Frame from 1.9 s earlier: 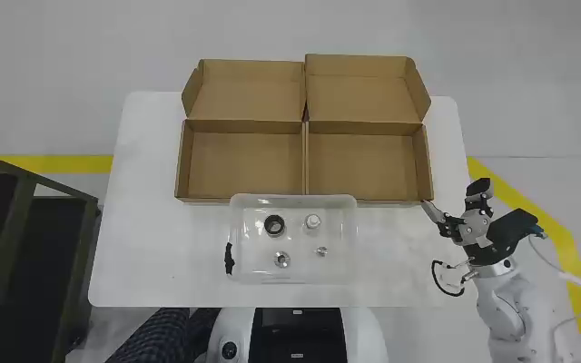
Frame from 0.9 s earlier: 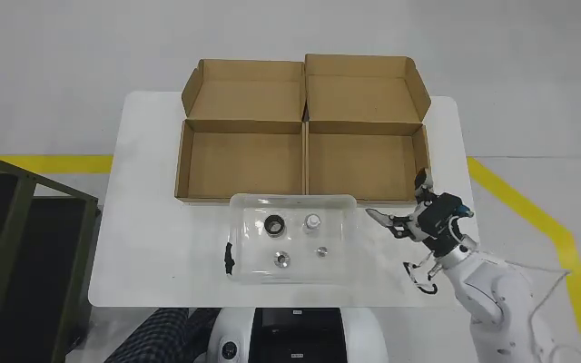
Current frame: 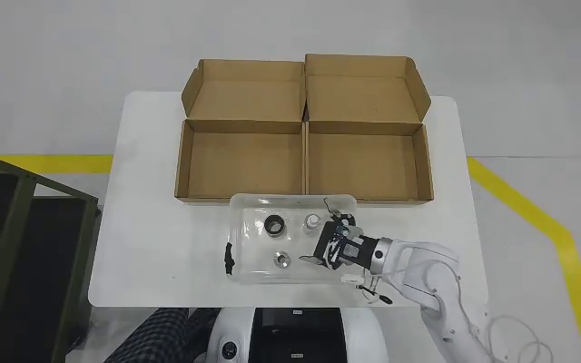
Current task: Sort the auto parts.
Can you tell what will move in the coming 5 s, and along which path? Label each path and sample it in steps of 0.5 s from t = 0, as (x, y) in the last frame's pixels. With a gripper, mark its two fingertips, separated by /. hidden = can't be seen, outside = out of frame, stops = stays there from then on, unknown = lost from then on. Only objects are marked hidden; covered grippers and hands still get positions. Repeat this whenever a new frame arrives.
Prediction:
white plastic bottle: (312, 224) (312, 224) (312, 224) (311, 225) (312, 223) (330, 207) (349, 191) (355, 184) (343, 166) (334, 157) (333, 151)
robot's right gripper: (300, 261)/(323, 202) (296, 258)/(318, 202) (298, 239)/(308, 214) (300, 235)/(307, 217) (295, 233)/(302, 212) (311, 216)/(321, 189) (338, 201)/(350, 172) (345, 195)/(359, 167) (330, 170)/(345, 151) (322, 159)/(337, 144) (323, 150)/(337, 138)

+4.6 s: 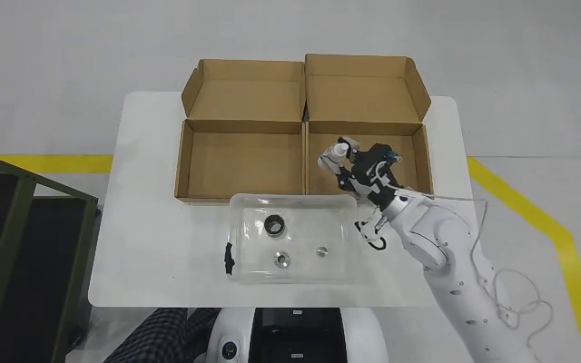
robot's right gripper: (322, 157)/(336, 142) (323, 149)/(337, 138) (318, 153)/(331, 143) (318, 154)/(331, 144) (310, 167)/(350, 136) (313, 192)/(351, 144) (310, 247)/(336, 185) (316, 272)/(332, 210) (319, 274)/(332, 214) (318, 268)/(326, 223) (318, 262)/(323, 232)

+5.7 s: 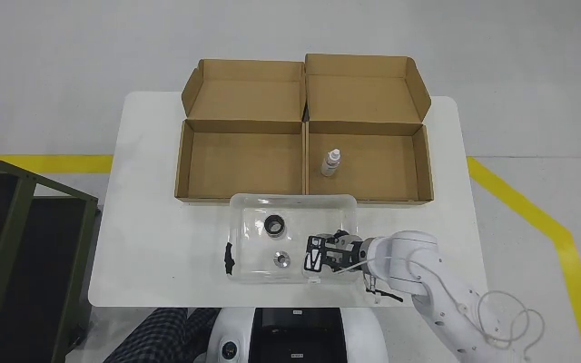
small yellowish vial with silver cap: hidden hidden (303, 235) (318, 218) (333, 202) (349, 185) (356, 177) (363, 170) (367, 164) (356, 166) (354, 166)
robot's right gripper: (317, 259)/(320, 237) (312, 252)/(313, 246) (299, 237)/(301, 231) (303, 218)/(306, 209) (334, 194)/(338, 185) (343, 188)/(347, 179) (363, 167)/(367, 162) (370, 162)/(374, 158) (361, 159)/(365, 156) (352, 164)/(356, 160) (345, 169)/(359, 157)

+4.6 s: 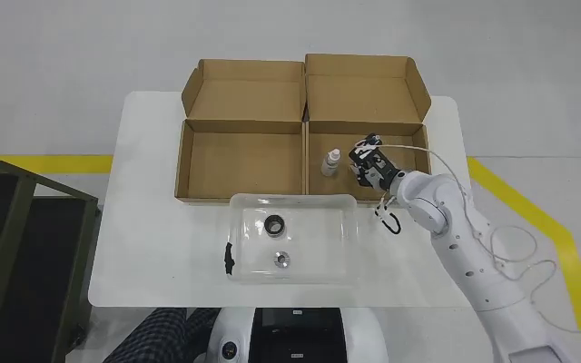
robot's right gripper: (352, 164)/(355, 161) (344, 169)/(360, 155) (349, 165)/(367, 148) (327, 201)/(343, 175) (300, 238)/(309, 208) (293, 255)/(299, 225) (290, 265)/(293, 236) (286, 270)/(288, 241) (281, 273)/(282, 244) (278, 268)/(278, 248) (278, 264)/(278, 245)

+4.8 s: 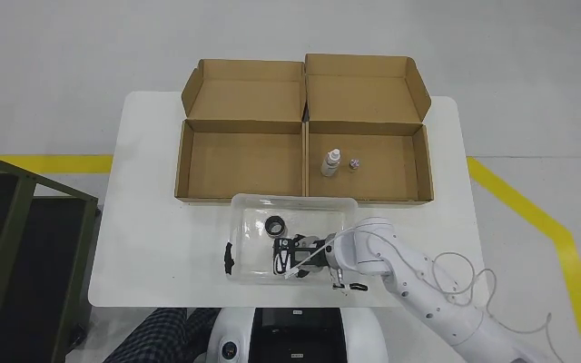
silver metal bushing: hidden (286, 250) (294, 231) (299, 220) (303, 209) (298, 191) (281, 172) (281, 171) hidden hidden hidden
robot's right gripper: (277, 267)/(277, 249) (282, 259)/(283, 239) (287, 242)/(290, 220) (293, 226)/(298, 202) (296, 219)/(301, 194) (288, 203)/(294, 181) (273, 183)/(280, 163) (272, 174)/(280, 158) (275, 177)/(283, 163) (277, 182)/(286, 164) (270, 180)/(281, 157)

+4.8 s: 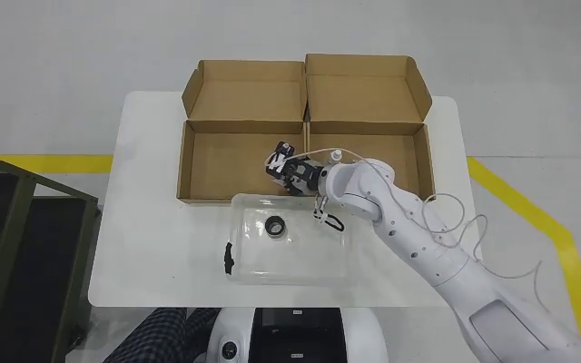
black bearing ring: (275, 227) (275, 227) (275, 227) (275, 227) (275, 227) (275, 227) hidden hidden (271, 229) (278, 220) (285, 214)
robot's right gripper: (274, 182)/(285, 161) (264, 191)/(275, 162) (267, 235)/(274, 202) (271, 247)/(279, 206) (272, 245)/(280, 205) (271, 246)/(278, 209) (267, 240)/(272, 215) (264, 245)/(267, 219) (266, 245)/(270, 216) (272, 235)/(278, 203) (277, 229)/(284, 197)

